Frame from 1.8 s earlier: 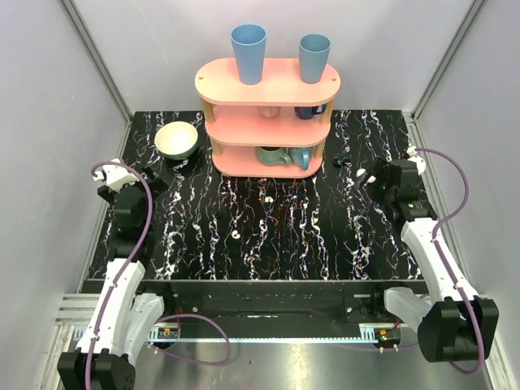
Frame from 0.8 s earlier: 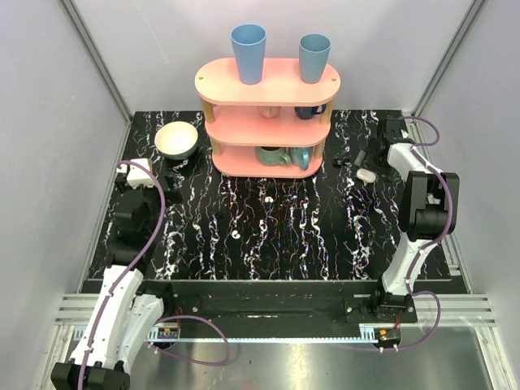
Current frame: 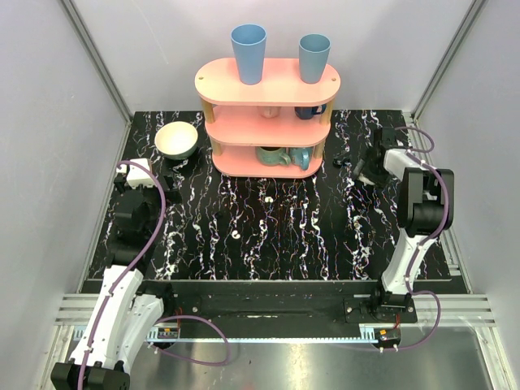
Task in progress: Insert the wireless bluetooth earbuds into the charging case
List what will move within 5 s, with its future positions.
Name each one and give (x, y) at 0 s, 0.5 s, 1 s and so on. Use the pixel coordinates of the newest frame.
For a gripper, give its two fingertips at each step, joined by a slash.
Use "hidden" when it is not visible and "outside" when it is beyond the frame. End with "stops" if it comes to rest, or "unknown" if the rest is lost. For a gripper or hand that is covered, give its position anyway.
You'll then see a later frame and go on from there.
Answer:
white charging case: (366, 178) (333, 201) (317, 210) (311, 211) (311, 211) (311, 211) (311, 211) (302, 199) (290, 189) (279, 192) (277, 184)
robot's left gripper: (143, 181)/(174, 178) (144, 181)/(174, 178) (145, 181)/(175, 178) (145, 181)/(176, 178) (146, 181)/(177, 179) (148, 181)/(179, 179) (147, 187)/(176, 180) (158, 185)/(186, 181) (186, 172)/(210, 178) (211, 166)/(229, 180) (243, 176)/(256, 195)
robot's right gripper: (357, 176)/(374, 186) (336, 197)/(352, 207) (299, 208)/(321, 218) (305, 200)/(330, 192) (306, 216)/(322, 198) (310, 223)/(321, 209) (308, 220)/(318, 207) (309, 217)/(316, 211) (292, 198)/(297, 187) (284, 199)/(285, 187) (283, 188)/(285, 176)

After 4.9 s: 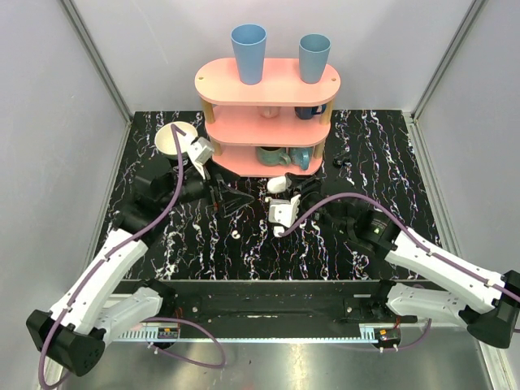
white charging case: (278, 184) (275, 183) (273, 183) (273, 184) (274, 185) (275, 185) (275, 185) (264, 182) (248, 179) (244, 178) (243, 177)
robot's left gripper: (240, 176)/(253, 196) (251, 179)/(264, 196) (263, 178)/(273, 191) (268, 177)/(277, 188) (271, 179)/(278, 190) (271, 181)/(278, 191) (272, 183)/(278, 190) (274, 185)/(277, 189) (245, 178)/(250, 184) (239, 174)/(245, 180) (241, 174)/(246, 180)
robot's right gripper: (283, 188)/(285, 176) (278, 188)/(282, 175) (275, 188)/(279, 176) (275, 190)/(279, 178) (276, 192)/(280, 179) (277, 192)/(281, 179) (277, 192)/(281, 179) (276, 196)/(283, 175) (276, 159)/(304, 144) (254, 164)/(267, 171) (248, 166)/(257, 173)

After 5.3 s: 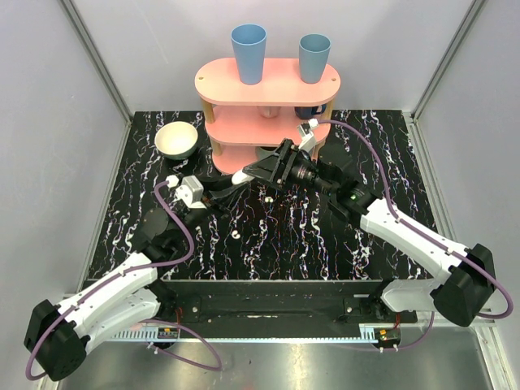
robot's left gripper: (242, 174)/(247, 180) (241, 172)/(247, 178) (240, 171)/(245, 177) (240, 168)/(247, 175) (237, 165)/(248, 177) (238, 167)/(247, 177) (239, 166)/(247, 174) (240, 168)/(246, 173) (240, 168)/(245, 174) (247, 181)/(251, 188) (251, 179)/(253, 185)
robot's right gripper: (245, 170)/(253, 177) (246, 168)/(250, 172) (246, 167)/(249, 173) (244, 170)/(245, 177) (245, 168)/(245, 175) (246, 167)/(246, 175) (246, 166)/(246, 174) (246, 166)/(246, 174) (248, 164)/(253, 175) (259, 174)/(276, 163) (261, 189)/(274, 170)

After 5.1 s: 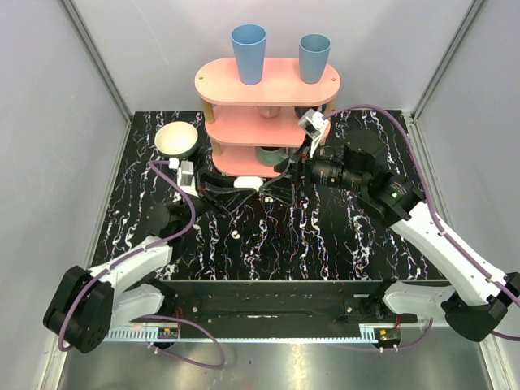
white charging case: (248, 184) (243, 188) (242, 189) (241, 190) (241, 190) (241, 190) (239, 191) (236, 193) (232, 194) (228, 195) (225, 197)
robot's left gripper: (252, 181)/(254, 187) (249, 185)/(251, 193) (248, 186)/(250, 195) (248, 187)/(249, 195) (246, 188)/(248, 197) (245, 190)/(247, 199) (243, 191)/(246, 199) (230, 193)/(233, 202) stops
robot's right gripper: (261, 189)/(274, 170) (253, 191)/(266, 174) (248, 193)/(261, 175) (247, 191)/(261, 173) (244, 182)/(259, 164) (241, 175)/(258, 160) (241, 166)/(262, 154) (265, 156)/(288, 157) (268, 189)/(283, 190) (267, 194)/(276, 195) (268, 195)/(277, 196)

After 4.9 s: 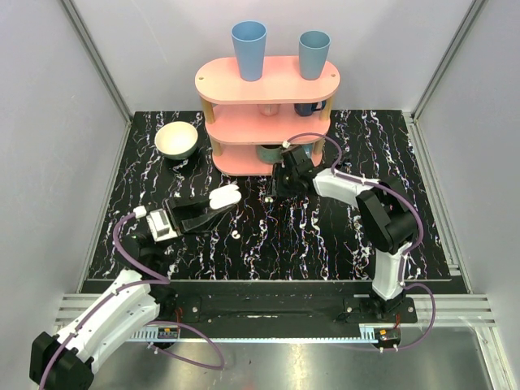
white earbud: (268, 199) (268, 199) (268, 200) (267, 200) (267, 201) (266, 201) (278, 212) (287, 220) (288, 222) stops
robot's right gripper: (268, 194)/(276, 195) (268, 188)/(277, 189) (265, 192)/(273, 193) (267, 196)/(275, 197) (266, 197)/(272, 198) (267, 198)/(270, 199) (279, 205)/(281, 206) (292, 223)/(295, 225) (294, 221)/(305, 226) (290, 217)/(299, 218) (288, 222)/(295, 221)

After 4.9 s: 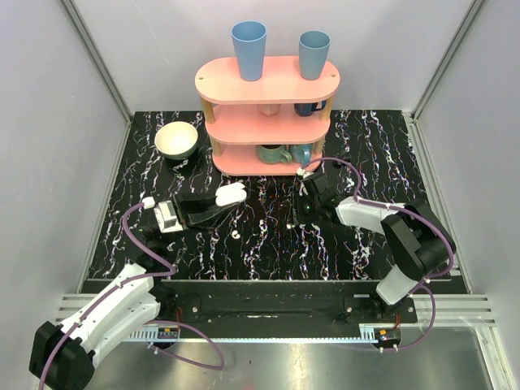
white earbud: (290, 226) (289, 227) (289, 227) (288, 227) (288, 228) (287, 227) (287, 227) (287, 229) (287, 231) (291, 237) (292, 237)

